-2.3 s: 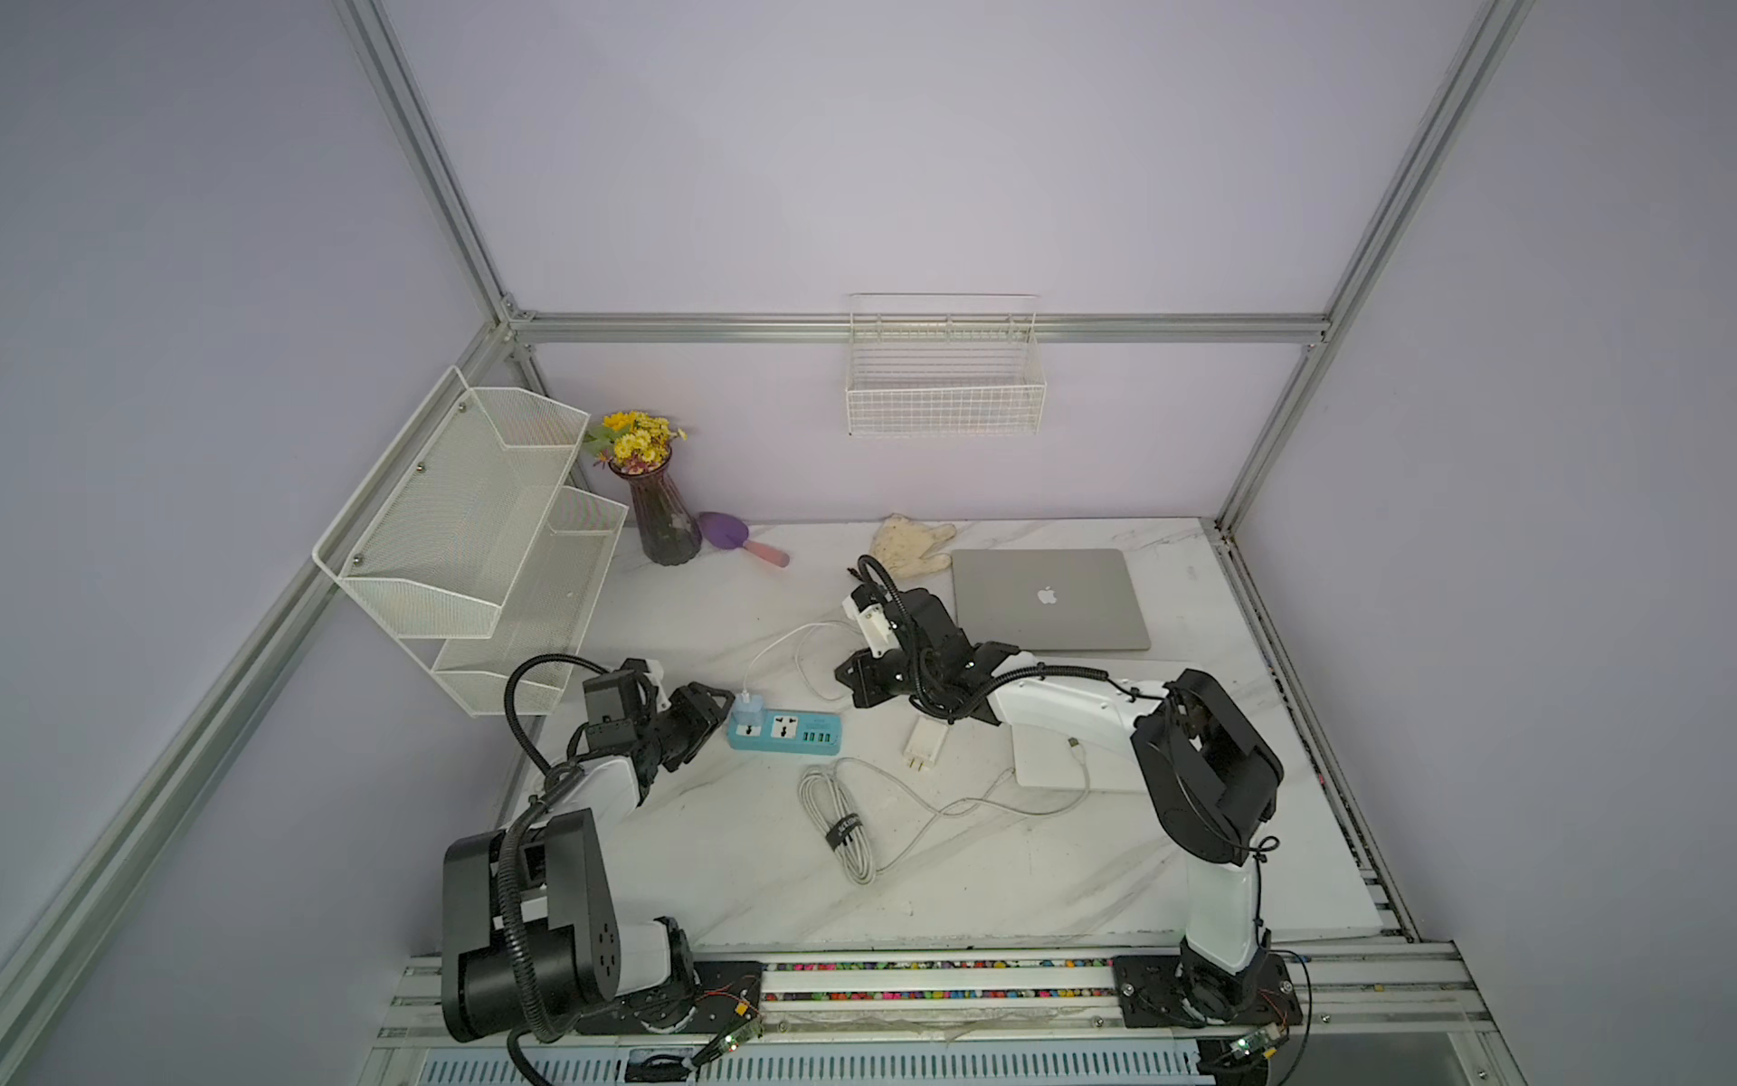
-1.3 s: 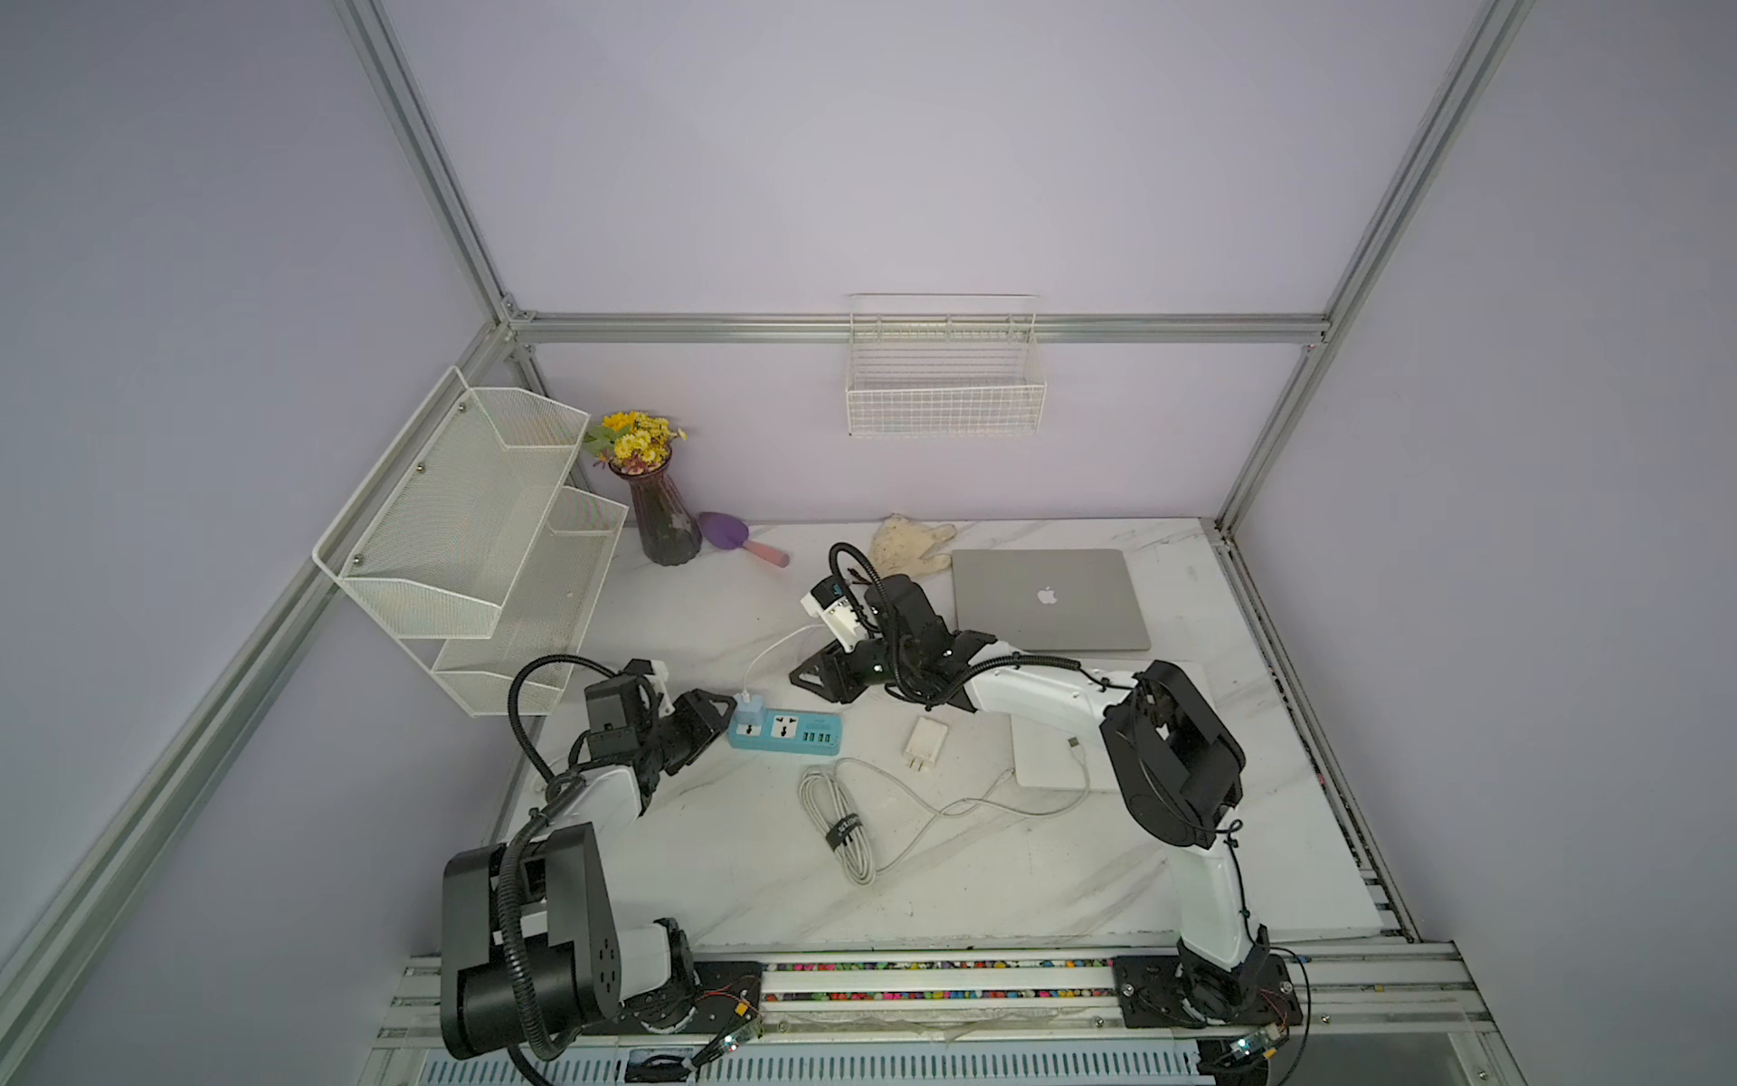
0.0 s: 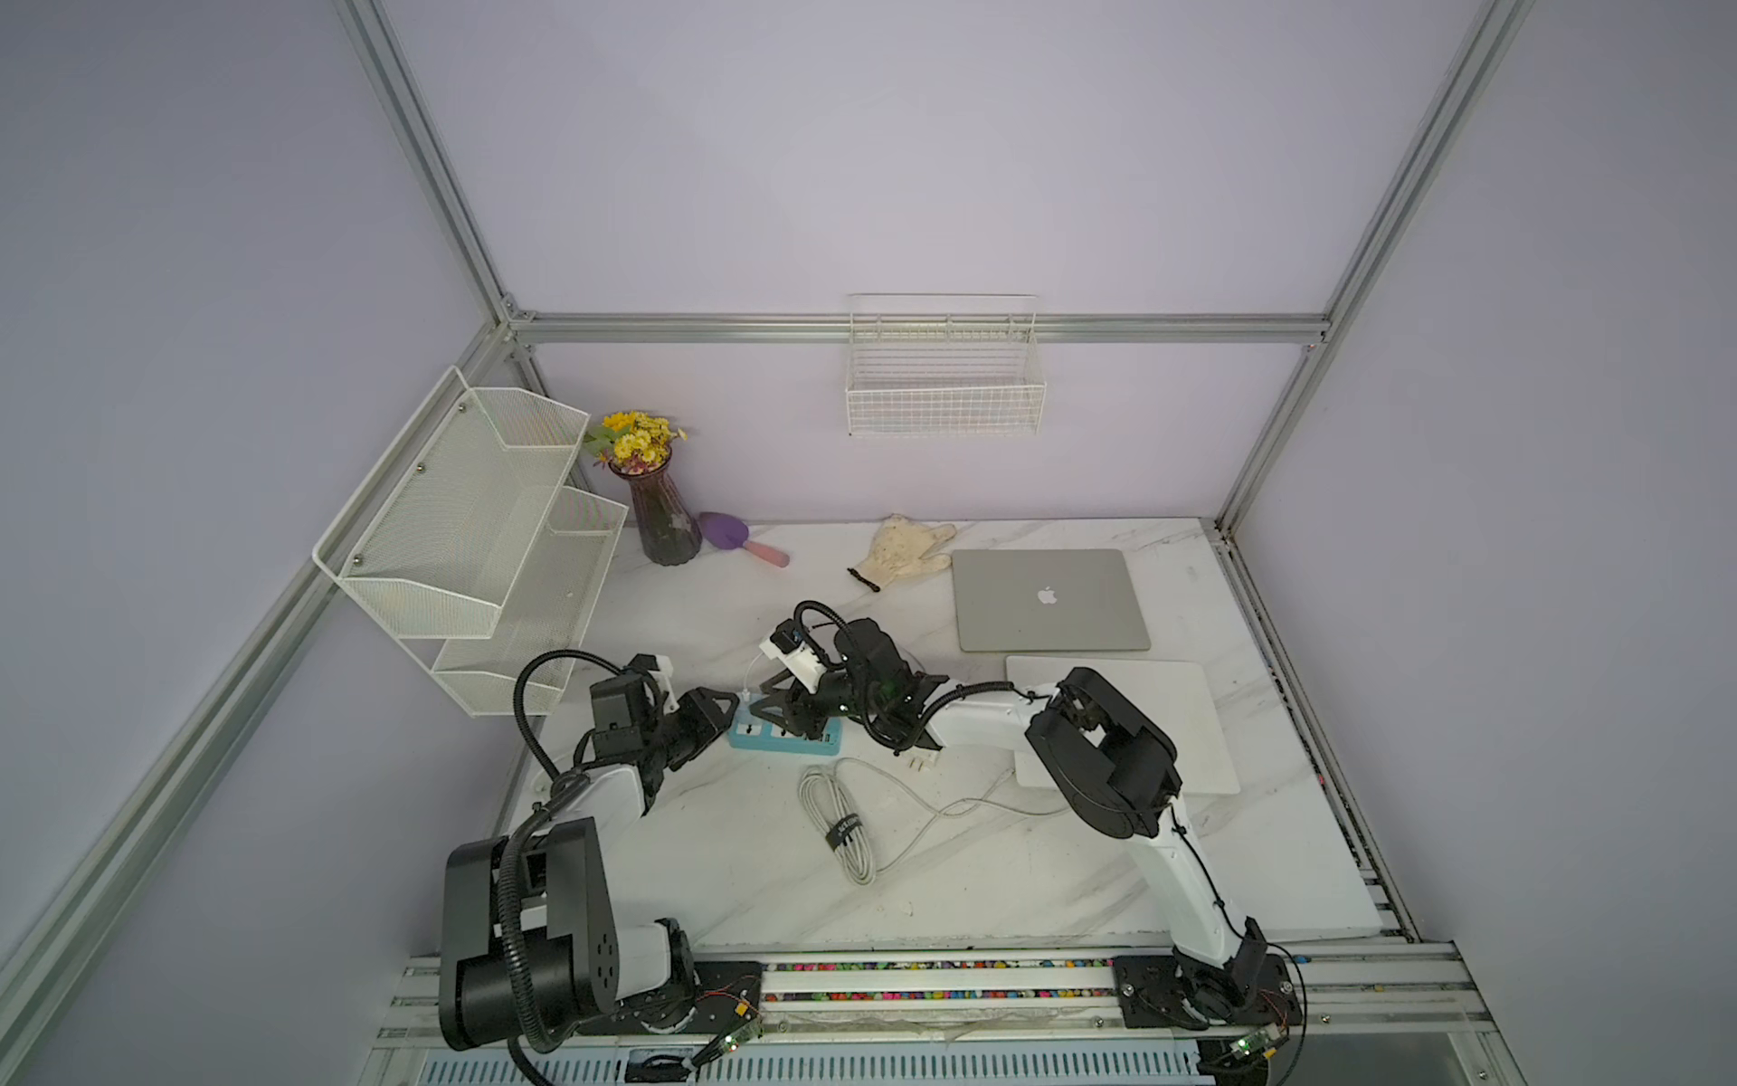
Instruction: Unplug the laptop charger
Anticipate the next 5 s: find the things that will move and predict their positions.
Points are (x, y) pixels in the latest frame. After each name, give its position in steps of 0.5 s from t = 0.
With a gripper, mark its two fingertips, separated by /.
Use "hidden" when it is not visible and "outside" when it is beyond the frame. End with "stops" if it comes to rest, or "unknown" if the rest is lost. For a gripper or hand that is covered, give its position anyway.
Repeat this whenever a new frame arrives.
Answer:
robot's left gripper: (720, 716)/(736, 701) (721, 715)/(736, 701) (721, 716)/(736, 703) (725, 712)/(740, 701) (727, 709)/(741, 698) (723, 713)/(740, 701) (685, 731)/(719, 704) (689, 746)/(715, 721) (703, 743)/(726, 721) stops
robot's right gripper: (750, 711)/(761, 691) (740, 698)/(743, 693) (740, 696)/(742, 694) (740, 696)/(741, 693) (741, 679)/(742, 676) (853, 566)/(855, 566) (840, 617)/(867, 619) (804, 601)/(830, 584) (750, 729)/(764, 692) (744, 711)/(750, 693) (743, 718)/(747, 705)

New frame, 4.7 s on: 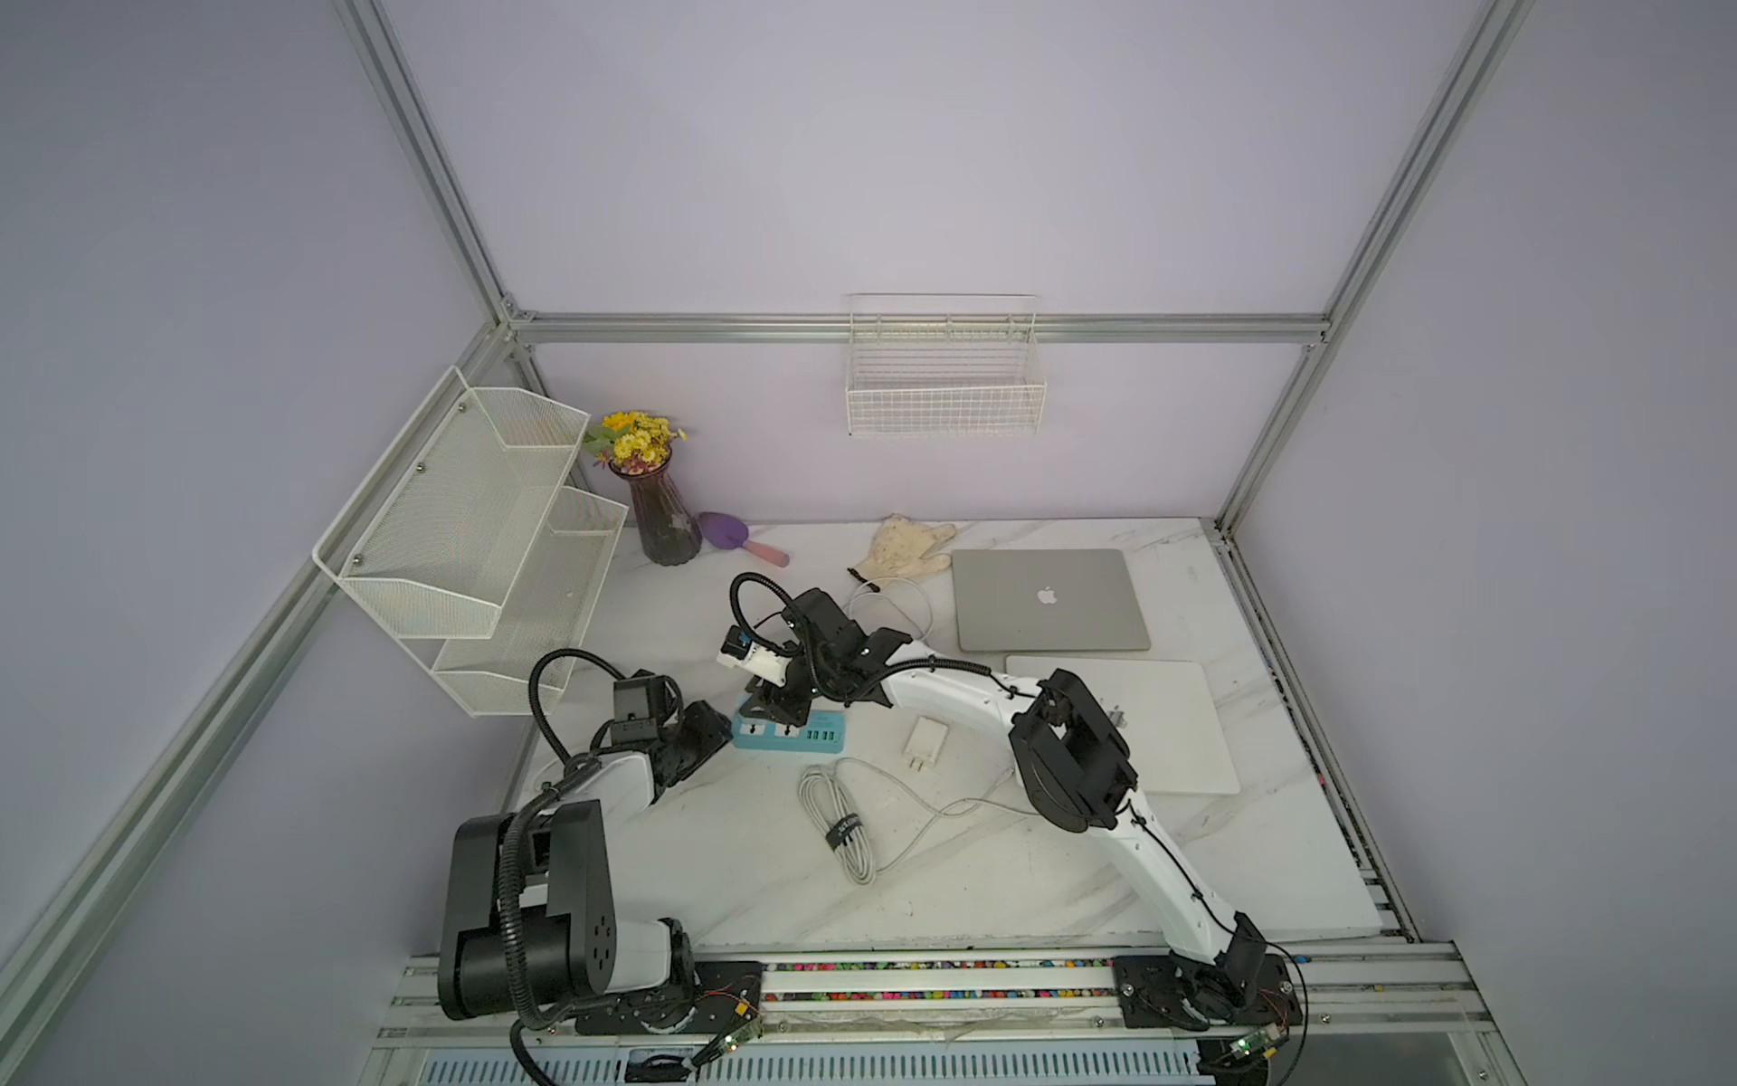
small blue charger: (752, 703) (755, 709) (756, 702) (772, 664) (824, 620) (879, 616) stops
robot's left gripper: (705, 742)/(728, 721) (704, 744)/(731, 721) (714, 735)/(739, 714) (719, 730)/(743, 711) (692, 710)/(727, 684) (707, 619)/(750, 599) (713, 621)/(758, 602) (686, 620)/(741, 595) (637, 629)/(700, 600) (628, 691)/(698, 675) (639, 697)/(707, 682)
robot's right gripper: (740, 714)/(747, 693) (743, 719)/(746, 705) (746, 712)/(751, 697) (753, 680)/(759, 667) (883, 555)/(893, 556) (875, 603)/(885, 608) (872, 601)/(883, 606) (875, 599)/(903, 605) (921, 547)/(969, 539) (1106, 646)/(1172, 650) (1095, 667)/(1156, 672)

